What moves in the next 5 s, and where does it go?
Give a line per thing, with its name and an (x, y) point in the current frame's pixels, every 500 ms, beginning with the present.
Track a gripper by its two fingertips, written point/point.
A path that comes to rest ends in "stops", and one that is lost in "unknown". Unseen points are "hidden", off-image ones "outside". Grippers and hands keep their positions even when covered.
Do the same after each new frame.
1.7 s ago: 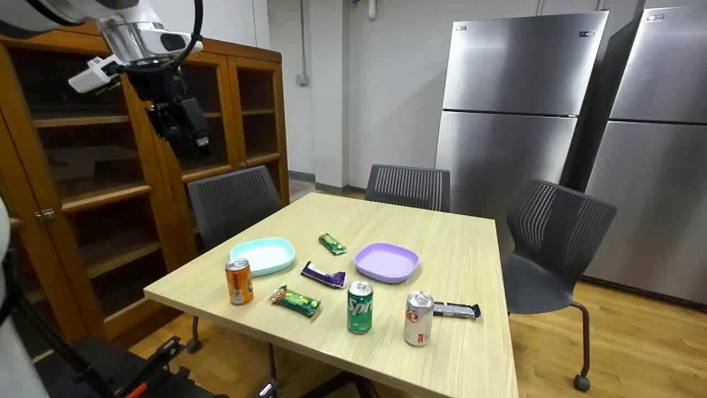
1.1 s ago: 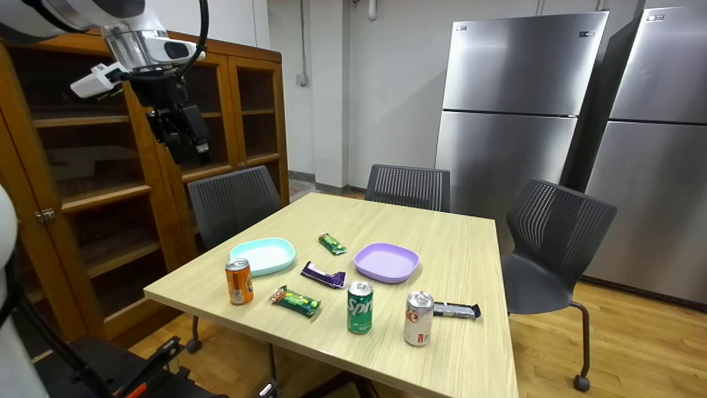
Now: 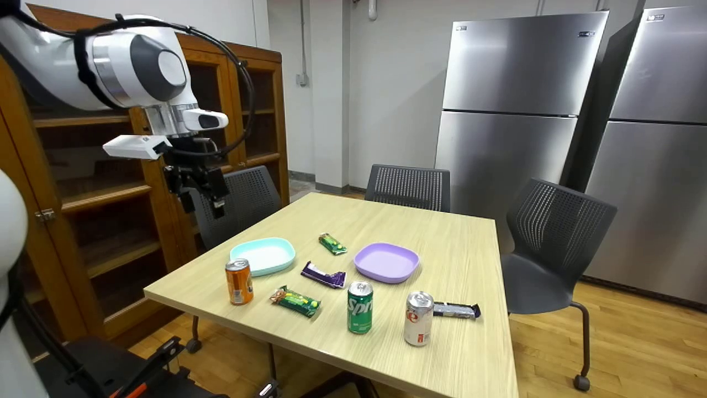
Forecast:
orange soda can: (240, 282) (240, 282) (240, 282) (240, 282) (240, 282) (240, 281) (241, 280) (243, 278) (247, 261) (265, 235) (306, 225)
gripper: (221, 216)/(191, 212) (225, 233)/(195, 228) (228, 250)/(196, 246) (228, 266)/(197, 261) (234, 272)/(204, 267) (243, 275)/(215, 270) (248, 275)/(221, 271) (249, 275)/(231, 272) (253, 257)/(236, 254) (269, 230)/(254, 225) (314, 221)/(299, 215)

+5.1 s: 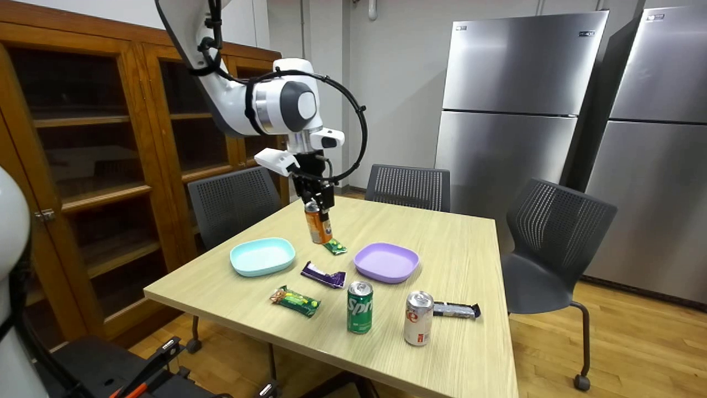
orange soda can: (318, 223) (350, 223) (367, 227) (373, 233) (376, 237) (377, 241) stops
gripper: (324, 221)/(310, 214) (356, 222)/(343, 215) (376, 224)/(363, 217) (380, 233)/(368, 227) (382, 237)/(371, 231) (383, 238)/(373, 232) (384, 242)/(373, 235) (394, 224)/(378, 216) (395, 205)/(378, 197) (387, 203)/(368, 197) (383, 211)/(360, 206)

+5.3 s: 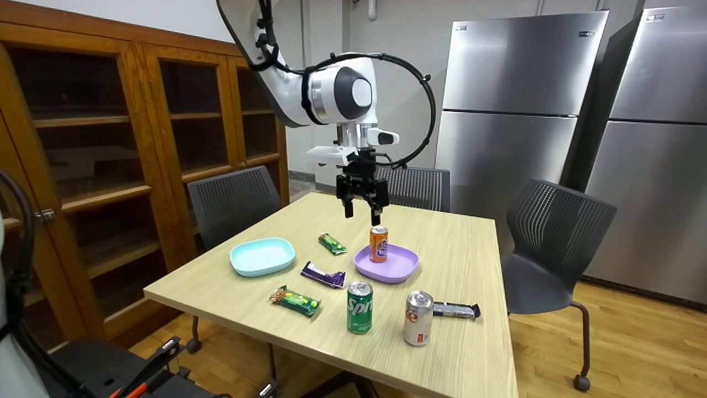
green Sprite can: (360, 307) (360, 307) (360, 307) (360, 307) (360, 307) (360, 307) (360, 307) (360, 307) (365, 303) (379, 280) (389, 261)
gripper: (377, 225)/(351, 218) (363, 273)/(333, 261) (362, 296)/(329, 281) (361, 298)/(328, 283) (357, 305)/(325, 290) (364, 306)/(334, 291) (370, 306)/(340, 290) (373, 306)/(349, 293) (376, 304)/(356, 294) (391, 280)/(371, 271) (407, 249)/(387, 242)

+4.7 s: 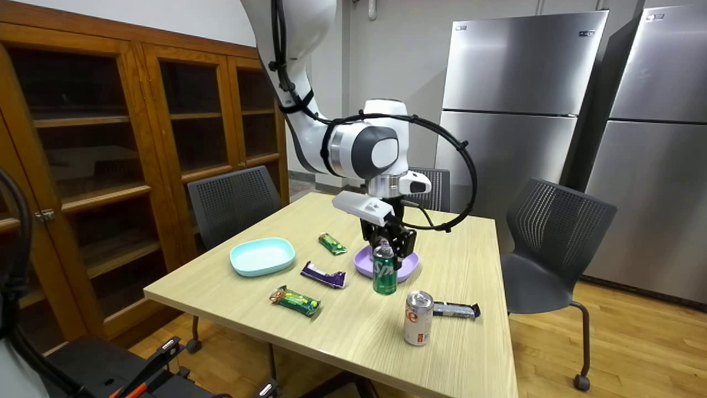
green Sprite can: (384, 270) (391, 256) (398, 243) (402, 236) (402, 242) (402, 247) stops
gripper: (397, 270)/(377, 261) (409, 241)/(389, 234) (413, 229)/(395, 222) (415, 237)/(397, 231) (414, 243)/(398, 236) (416, 245)/(397, 238) (426, 232)/(401, 223) (446, 213)/(418, 205) (464, 215)/(432, 206) (471, 238)/(435, 227) (457, 280)/(420, 266)

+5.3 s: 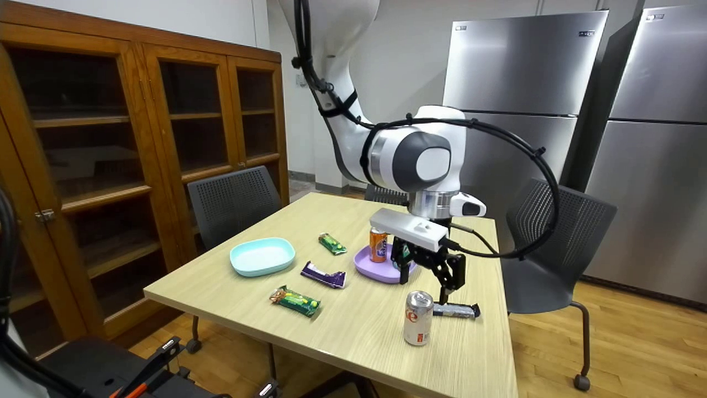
silver Diet Coke can: (418, 318) (418, 318) (418, 318) (418, 318) (418, 318) (418, 318) (418, 320) (420, 310) (414, 281) (393, 257) (378, 248)
gripper: (443, 303)/(405, 286) (436, 318)/(397, 298) (435, 317)/(397, 298) (437, 310)/(400, 294) (440, 310)/(403, 295) (440, 312)/(403, 298) (436, 316)/(404, 304) (437, 314)/(410, 305) (433, 275)/(406, 269) (406, 253)/(381, 249) (389, 242)/(366, 240)

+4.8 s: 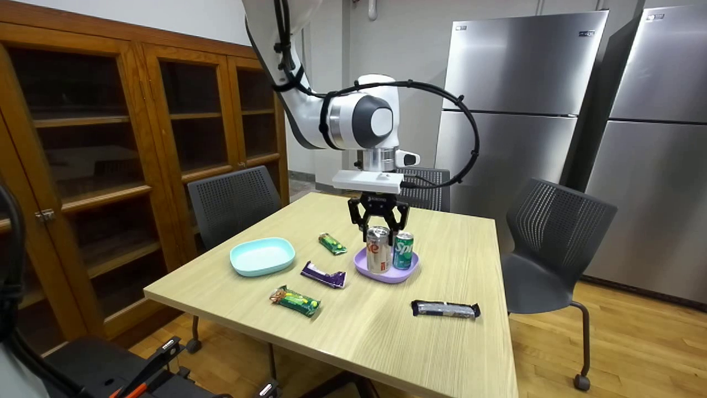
gripper: (392, 245)/(368, 242) (391, 241)/(369, 239) (398, 239)/(377, 237) (400, 238)/(380, 236) (401, 238)/(381, 236) (395, 246)/(375, 244) (388, 252)/(369, 250) (392, 251)/(366, 248) (398, 241)/(369, 238) (410, 232)/(377, 228) (432, 250)/(397, 243)

